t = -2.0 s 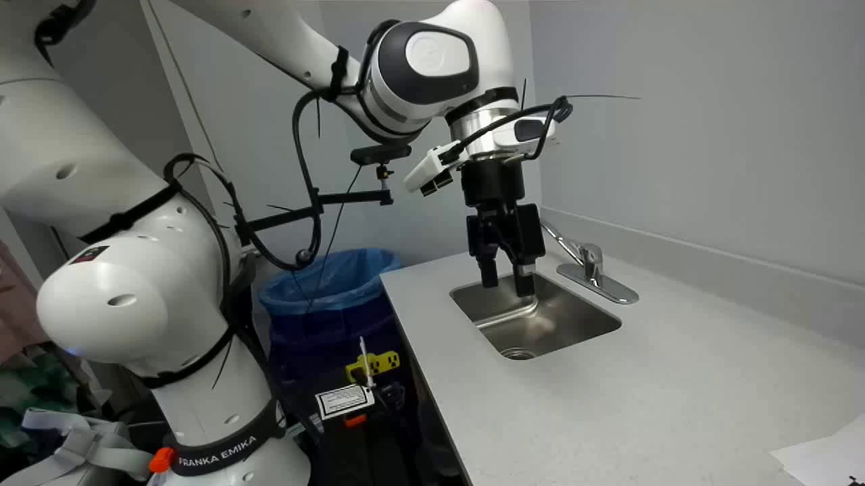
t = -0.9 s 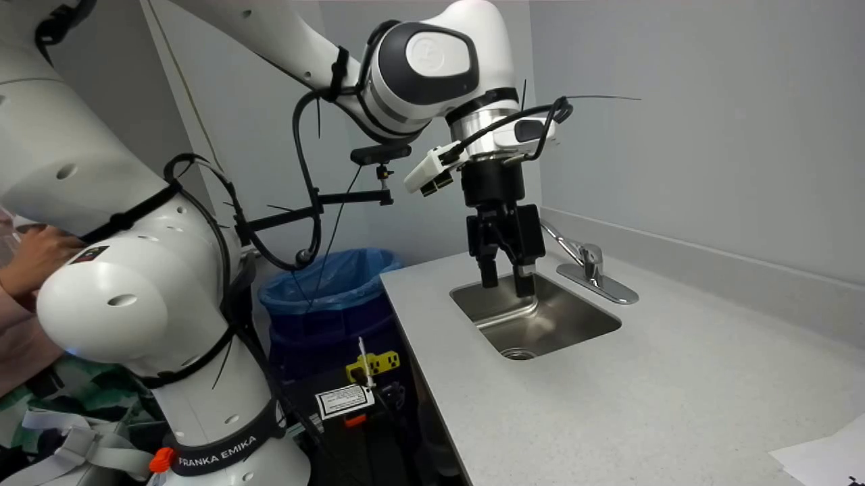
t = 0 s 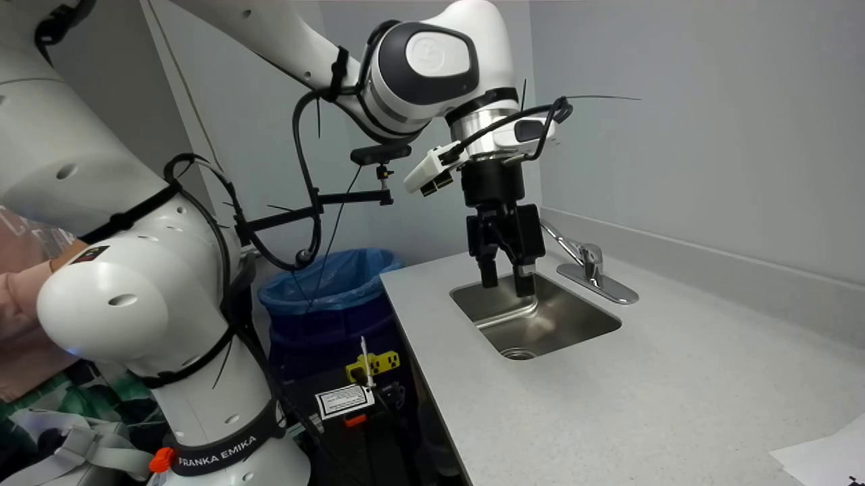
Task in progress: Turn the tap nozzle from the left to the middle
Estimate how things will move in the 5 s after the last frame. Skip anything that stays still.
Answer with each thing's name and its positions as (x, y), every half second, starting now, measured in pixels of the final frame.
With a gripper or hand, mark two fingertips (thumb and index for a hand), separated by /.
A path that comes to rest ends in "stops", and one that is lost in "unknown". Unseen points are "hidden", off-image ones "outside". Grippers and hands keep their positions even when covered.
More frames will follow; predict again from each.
gripper: (525, 295)/(493, 287) (528, 292)/(495, 283) (528, 286)/(498, 272) (522, 287)/(493, 269) (522, 287)/(493, 269) (539, 278)/(504, 262) (531, 223)/(498, 216) (533, 209)/(503, 203) (534, 210)/(504, 203) (544, 205)/(517, 197) (547, 201)/(526, 190)

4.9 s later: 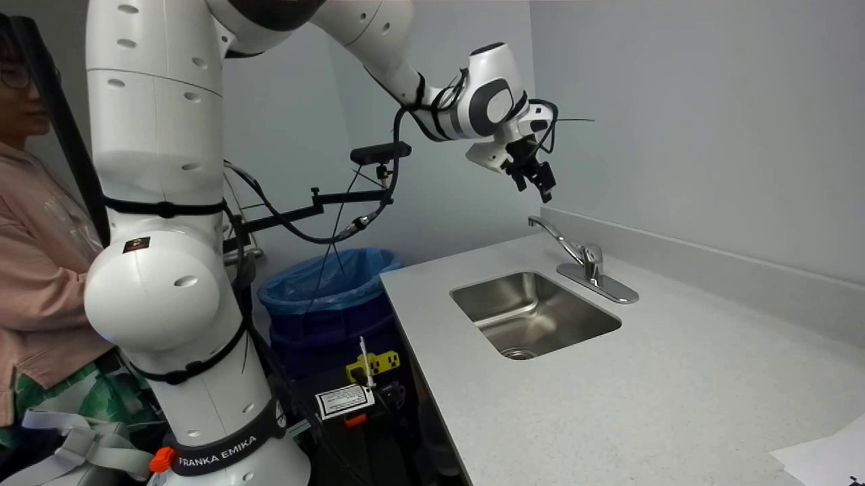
gripper: (547, 200)/(525, 190) (546, 205)/(528, 192) (546, 207)/(529, 194) (543, 214)/(533, 197) (543, 223)/(538, 204) (552, 230)/(548, 212) (548, 237)/(544, 218) (545, 238)/(542, 219) (540, 239)/(537, 220) (531, 242)/(529, 224) (527, 246)/(526, 228)

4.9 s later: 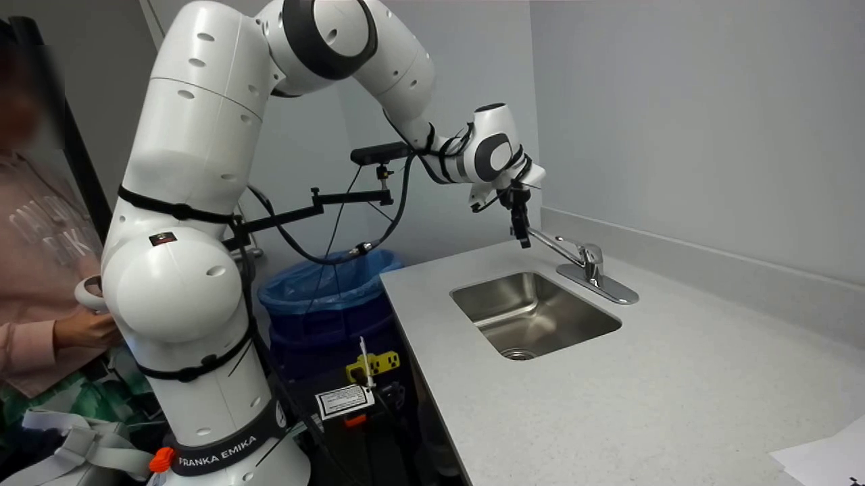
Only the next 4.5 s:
human hand: (108, 304)/(132, 321) (100, 312)/(122, 327) (91, 319)/(117, 334) (82, 324)/(112, 340) (71, 306)/(103, 320) (55, 281)/(86, 292) (35, 256)/(63, 265) (15, 231)/(39, 237) (5, 237)/(30, 244) outside
gripper: (527, 246)/(526, 227) (527, 250)/(528, 232) (524, 256)/(526, 237) (525, 261)/(528, 241) (529, 264)/(533, 245) (530, 257)/(534, 238) (526, 219)/(522, 202) (529, 186)/(520, 171) (520, 177)/(510, 163) (520, 179)/(511, 165)

